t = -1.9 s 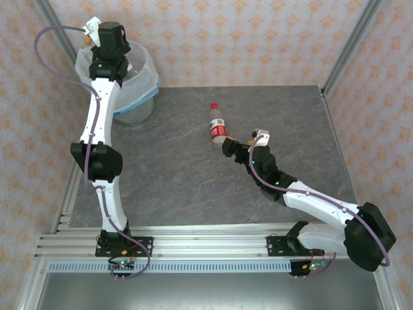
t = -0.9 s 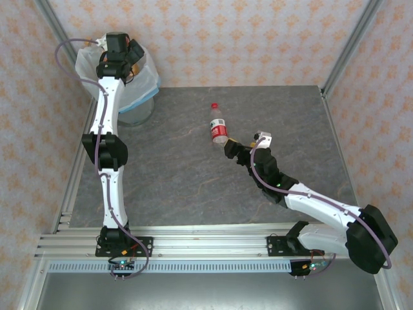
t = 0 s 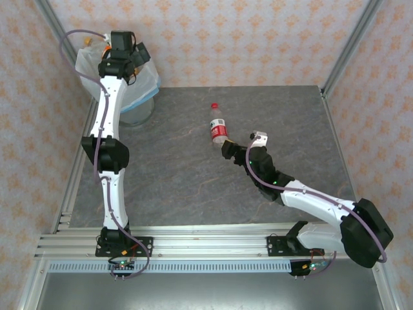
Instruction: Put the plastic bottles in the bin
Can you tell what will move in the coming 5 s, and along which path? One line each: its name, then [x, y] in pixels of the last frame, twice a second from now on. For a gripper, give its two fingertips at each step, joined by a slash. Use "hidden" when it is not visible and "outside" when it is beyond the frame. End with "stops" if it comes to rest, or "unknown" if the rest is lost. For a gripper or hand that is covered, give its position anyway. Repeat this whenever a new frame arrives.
gold and red bottle: [123, 63] hidden hidden [130, 68] [126, 67] [122, 65] [119, 63] stops
robot's left gripper: [117, 63]/[138, 52] [102, 79]/[120, 66] [118, 66]/[136, 54] [111, 64]/[133, 55] [111, 74]/[130, 68] [92, 76]/[109, 62] [118, 85]/[140, 71] [159, 100]/[182, 91] [204, 129]/[225, 127] [209, 134]/[228, 134] [210, 133]/[223, 133]
robot's right gripper: [228, 141]/[248, 145] [228, 141]/[248, 145] [227, 142]/[248, 145] [226, 143]/[246, 147] [225, 143]/[246, 147] [224, 143]/[245, 146] [224, 144]/[245, 147] [229, 142]/[250, 147] [234, 143]/[255, 149] [239, 142]/[260, 148] [239, 144]/[260, 149]

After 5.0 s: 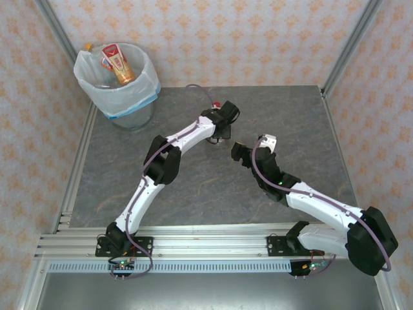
clear bottle with red cap: [217, 123] [208, 107] [159, 72] [96, 52] [88, 57] [93, 68] stops
robot's left gripper: [210, 132]/[223, 133] [201, 120]/[214, 120] [157, 93]/[172, 91] [104, 76]/[119, 71] [74, 60]/[88, 53] [80, 68]/[101, 56] [78, 66]/[101, 49] [95, 100]/[118, 86] [92, 151]/[115, 138] [107, 159]/[129, 150] [122, 149]/[144, 145]
robot's right gripper: [239, 144]/[260, 149] [235, 142]/[256, 147] [226, 140]/[247, 144] [225, 139]/[246, 143] [224, 138]/[245, 143] [227, 138]/[247, 142] [228, 138]/[249, 142] [243, 133]/[266, 136] [274, 131]/[298, 138] [282, 139]/[305, 146] [284, 143]/[306, 150]

